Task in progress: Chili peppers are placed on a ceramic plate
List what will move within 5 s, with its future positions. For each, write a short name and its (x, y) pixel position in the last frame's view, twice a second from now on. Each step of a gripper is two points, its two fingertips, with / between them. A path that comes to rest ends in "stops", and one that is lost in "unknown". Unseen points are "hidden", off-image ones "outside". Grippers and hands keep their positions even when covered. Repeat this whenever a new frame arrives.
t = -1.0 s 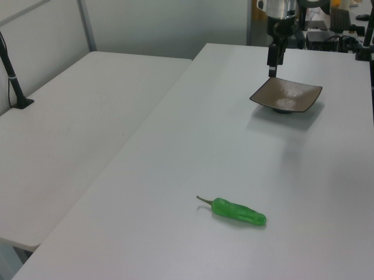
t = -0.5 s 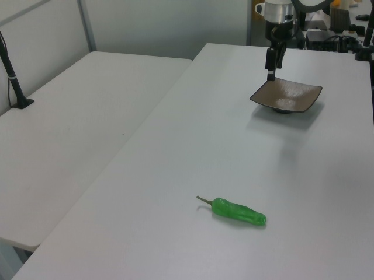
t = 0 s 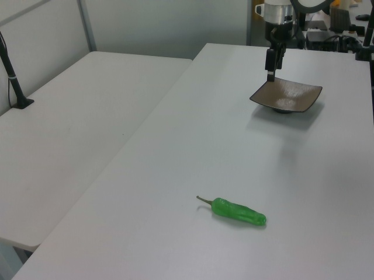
green chili pepper: (236, 212) (236, 212) (236, 212) (236, 212) (236, 212) (236, 212) (236, 212) (236, 212) (235, 209) (235, 189) (247, 146)
gripper: (278, 70)/(271, 81) (277, 71)/(269, 82) (264, 87)/(254, 98) (252, 110)/(241, 123) (247, 159)/(236, 174) (242, 195)/(230, 213) (235, 202)/(222, 220) (232, 210)/(225, 221) (229, 211)/(225, 218) (228, 191)/(225, 199) (243, 143)/(241, 150)

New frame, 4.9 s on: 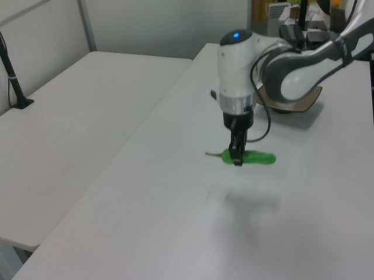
green chili pepper: (246, 157) (249, 117) (256, 92) (268, 80) (279, 79) (284, 84) (285, 97) stops
gripper: (241, 157)/(238, 165) (245, 112)/(242, 119) (251, 93)/(249, 99) (265, 79)/(265, 84) (276, 83)/(277, 88) (280, 84)/(281, 91) (279, 77)/(281, 91) (273, 73)/(269, 87) (267, 62)/(261, 74) (262, 69)/(256, 81) (271, 64)/(265, 77)

